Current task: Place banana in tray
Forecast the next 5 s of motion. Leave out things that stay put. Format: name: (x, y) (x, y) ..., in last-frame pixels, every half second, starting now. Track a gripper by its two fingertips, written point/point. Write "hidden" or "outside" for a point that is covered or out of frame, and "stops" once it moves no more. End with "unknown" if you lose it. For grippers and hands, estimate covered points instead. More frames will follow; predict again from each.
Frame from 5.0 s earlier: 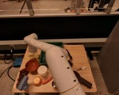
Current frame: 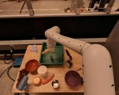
banana: (47, 51) (48, 51) (48, 52) (48, 52) (48, 53) (49, 53) (49, 53) (49, 54) (49, 54) (49, 55) (50, 55)
robot's right gripper: (49, 51)/(48, 50) (50, 52)/(50, 51) (50, 52)/(49, 52) (50, 53)/(49, 52) (50, 53)/(50, 53) (50, 53)/(50, 53) (50, 54)/(50, 53) (50, 54)/(50, 54) (50, 54)/(50, 54) stops

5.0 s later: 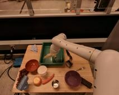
robot's right gripper: (51, 55)/(51, 55) (51, 56)/(50, 55) (51, 57)/(50, 55) (52, 57)/(50, 55) (52, 57)/(51, 55) (53, 58)/(50, 55) (53, 59)/(50, 54) (53, 58)/(51, 54) (54, 59)/(51, 54) stops

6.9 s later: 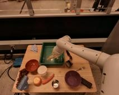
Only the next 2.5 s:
banana: (52, 57) (52, 57) (50, 56) (50, 56) stops
robot's right gripper: (54, 58)/(52, 55) (54, 58)/(52, 55) (52, 56)/(51, 56) (50, 56)/(50, 56) (50, 56)/(49, 55) (52, 58)/(48, 53)

